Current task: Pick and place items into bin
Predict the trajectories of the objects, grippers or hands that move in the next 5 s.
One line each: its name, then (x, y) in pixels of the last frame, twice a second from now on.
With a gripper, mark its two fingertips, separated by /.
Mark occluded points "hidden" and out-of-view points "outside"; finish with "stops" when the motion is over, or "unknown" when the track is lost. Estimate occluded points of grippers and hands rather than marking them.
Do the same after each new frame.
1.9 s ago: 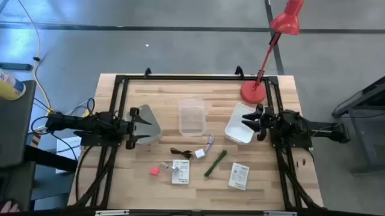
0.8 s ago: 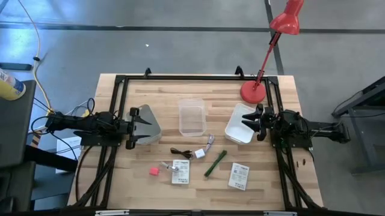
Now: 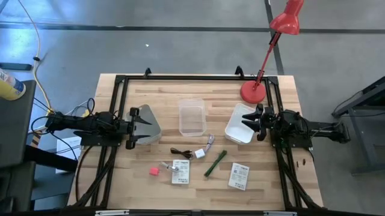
robot's left gripper: (152, 126)/(151, 136) (152, 125)/(151, 136) (150, 122)/(149, 133) (147, 136)/(141, 146) (154, 142)/(149, 153) (176, 161)/(169, 169) (175, 163)/(169, 172) (172, 162)/(168, 172) (171, 162)/(167, 171) (169, 166)/(167, 171) (166, 163)/(165, 166)
robot's right gripper: (242, 121)/(242, 117) (242, 117)/(243, 113) (245, 118)/(245, 113) (251, 126)/(249, 120) (249, 122)/(248, 115) (242, 126)/(241, 120) (241, 129)/(239, 123) stops

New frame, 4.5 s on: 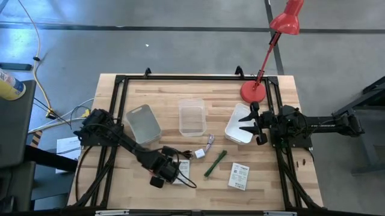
robot's left gripper: (169, 166)/(167, 171) (166, 163)/(165, 166) (159, 147)/(159, 148) (148, 125)/(147, 126) (139, 120)/(138, 122) (142, 118)/(140, 121) (144, 117)/(141, 122) (171, 128)/(168, 135) (179, 142)/(175, 149) (184, 150)/(180, 156) (185, 151)/(181, 157)
robot's right gripper: (239, 127)/(238, 121) (239, 127)/(237, 121) (238, 128)/(237, 122) (238, 129)/(236, 123) (237, 127)/(236, 121) (237, 127)/(236, 121) (237, 127)/(236, 121) (237, 127)/(236, 121) (237, 129)/(236, 123) (236, 129)/(235, 124) (234, 134)/(233, 128)

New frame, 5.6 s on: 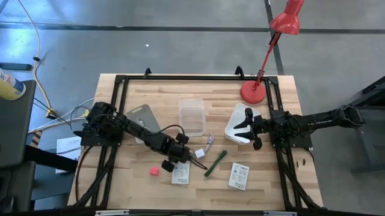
black coiled cable: (182, 153) (182, 152) hidden hidden (138, 126) (139, 125) hidden (142, 122) stops
robot's left gripper: (183, 152)/(182, 155) (183, 150)/(183, 151) (178, 141)/(177, 141) (159, 133)/(159, 133) (141, 126)/(140, 127) (140, 126)/(139, 127) (142, 122)/(139, 127) (164, 131)/(162, 137) (180, 142)/(178, 147) (178, 145)/(176, 150) (173, 154)/(171, 159)
robot's right gripper: (234, 134)/(233, 128) (234, 134)/(233, 128) (234, 134)/(233, 129) (234, 133)/(232, 128) (233, 133)/(232, 127) (233, 131)/(232, 126) (233, 131)/(232, 126) (233, 131)/(232, 126) (236, 142)/(233, 136) (221, 150)/(219, 144) (220, 165)/(217, 159)

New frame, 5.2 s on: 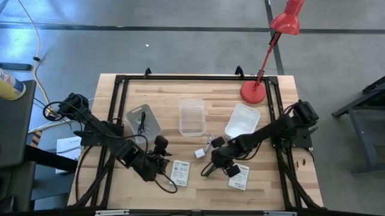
green bundled cable: (215, 164) (213, 163) (203, 161) (189, 159) (180, 153) stops
robot's left gripper: (172, 156)/(170, 161) (169, 158)/(167, 162) (166, 155)/(164, 160) (161, 155)/(160, 160) (158, 154)/(158, 159) (159, 146)/(159, 157) (163, 144)/(162, 160) (166, 149)/(165, 164) (169, 149)/(169, 160) (173, 152)/(173, 162) (174, 152)/(174, 159)
robot's right gripper: (219, 164)/(217, 159) (218, 163)/(216, 159) (210, 162)/(210, 162) (193, 158)/(192, 157) (184, 154)/(184, 154) (180, 153)/(180, 152) (180, 156)/(179, 154) (183, 153)/(182, 148) (190, 162)/(188, 157) (193, 168)/(191, 163) (196, 172)/(194, 167)

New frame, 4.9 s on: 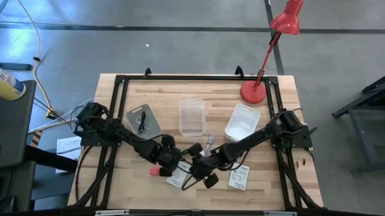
green bundled cable: (179, 155) (178, 154) (177, 153) (175, 151) (169, 143) (162, 135) (152, 129) (140, 123) (144, 124) stops
robot's left gripper: (175, 152)/(174, 160) (174, 152)/(174, 157) (174, 152)/(174, 156) (174, 149)/(174, 149) (176, 143)/(175, 143) (158, 131)/(158, 131) (147, 128)/(147, 128) (135, 121)/(135, 121) (143, 121)/(142, 123) (143, 114)/(140, 120) (157, 125)/(155, 132)
robot's right gripper: (195, 171)/(193, 166) (198, 172)/(195, 166) (200, 171)/(197, 166) (213, 158)/(211, 153) (215, 157)/(214, 151) (222, 151)/(222, 145) (221, 153)/(220, 147) (220, 153)/(219, 148) (219, 153)/(218, 147) (219, 153)/(218, 147) (214, 158)/(212, 153)

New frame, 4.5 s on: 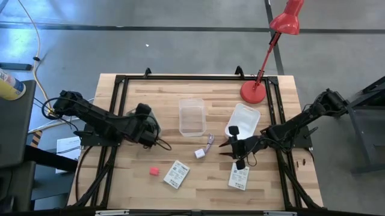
robot's left gripper: (143, 114)/(140, 120) (157, 125)/(155, 132) (159, 142)/(159, 149) stops
robot's right gripper: (219, 153)/(218, 147) (214, 158)/(212, 153) (209, 152)/(207, 147) (208, 148)/(206, 145) (210, 150)/(210, 149) (212, 155)/(212, 153) (212, 155)/(212, 153) (212, 155)/(212, 154) stops

